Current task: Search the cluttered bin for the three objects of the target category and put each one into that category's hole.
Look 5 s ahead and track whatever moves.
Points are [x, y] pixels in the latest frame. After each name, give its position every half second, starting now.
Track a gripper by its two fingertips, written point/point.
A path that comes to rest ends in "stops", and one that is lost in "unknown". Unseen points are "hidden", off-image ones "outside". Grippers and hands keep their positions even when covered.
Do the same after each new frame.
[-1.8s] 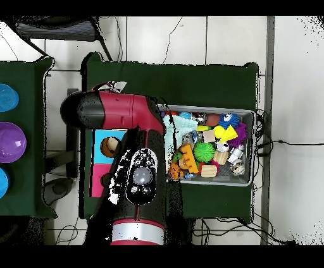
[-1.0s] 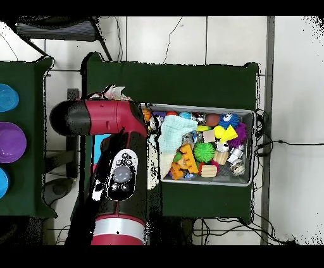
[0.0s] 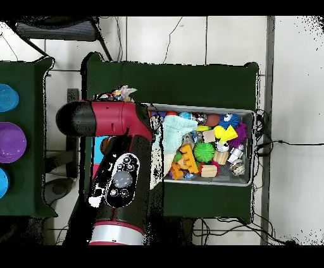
white cloth with colourful dots: [118, 100] [117, 102] [115, 102] [114, 103] [114, 106] hidden [112, 112] [113, 110] [115, 109] [116, 107] hidden
gripper: [121, 104]/[121, 104] [120, 106]/[120, 106] [116, 104]/[116, 104] [114, 105]/[114, 105] [109, 120]/[109, 120] [108, 128]/[108, 128] [110, 118]/[110, 118] [117, 113]/[117, 113] [120, 112]/[120, 112] stops

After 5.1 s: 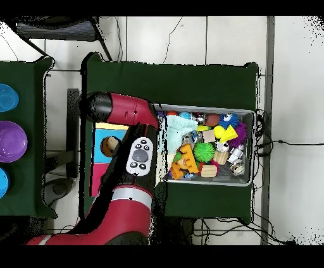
gripper: [119, 110]/[119, 110] [116, 114]/[116, 114] [108, 116]/[108, 116] [109, 111]/[109, 111] [114, 109]/[114, 109] [111, 107]/[111, 107] [110, 106]/[110, 106] [123, 112]/[123, 112] [130, 112]/[130, 112] stops

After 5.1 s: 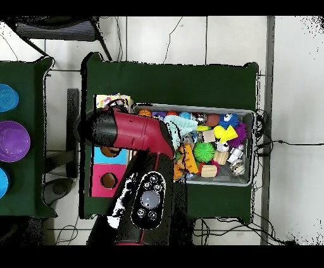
gripper: [129, 111]/[129, 111] [126, 112]/[126, 112] [122, 113]/[122, 113] [120, 113]/[120, 113] [120, 111]/[120, 111] [117, 109]/[117, 109] stops

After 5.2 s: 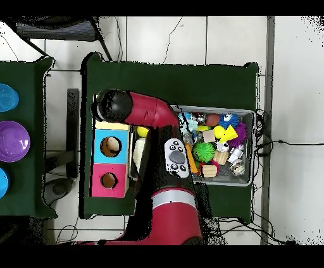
gripper: [116, 109]/[116, 109] [112, 113]/[112, 113] [109, 116]/[109, 116] [111, 114]/[111, 114] [116, 112]/[116, 112] [121, 112]/[121, 112] [120, 112]/[120, 112] [119, 116]/[119, 116] [118, 114]/[118, 114] [118, 105]/[118, 105] [120, 105]/[120, 105]

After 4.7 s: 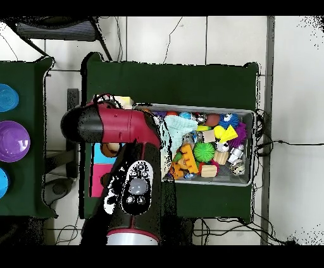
gripper: [118, 104]/[118, 104] [124, 105]/[124, 105] [129, 105]/[129, 105] [133, 105]/[133, 105] [134, 104]/[134, 104] [133, 103]/[133, 103] [131, 102]/[131, 102] [130, 101]/[130, 101] [128, 101]/[128, 101] [125, 99]/[125, 99] [123, 94]/[123, 94]

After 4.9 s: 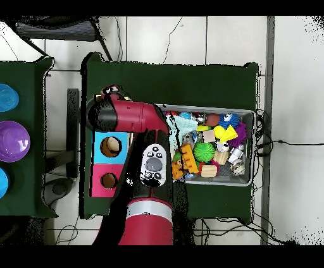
gripper: [123, 95]/[123, 95] [121, 95]/[121, 95] [118, 103]/[118, 103] [116, 104]/[116, 104] [115, 105]/[115, 105] [114, 106]/[114, 106] [114, 112]/[114, 112] [115, 115]/[115, 115] [118, 117]/[118, 117] [120, 113]/[120, 113] [120, 114]/[120, 114]

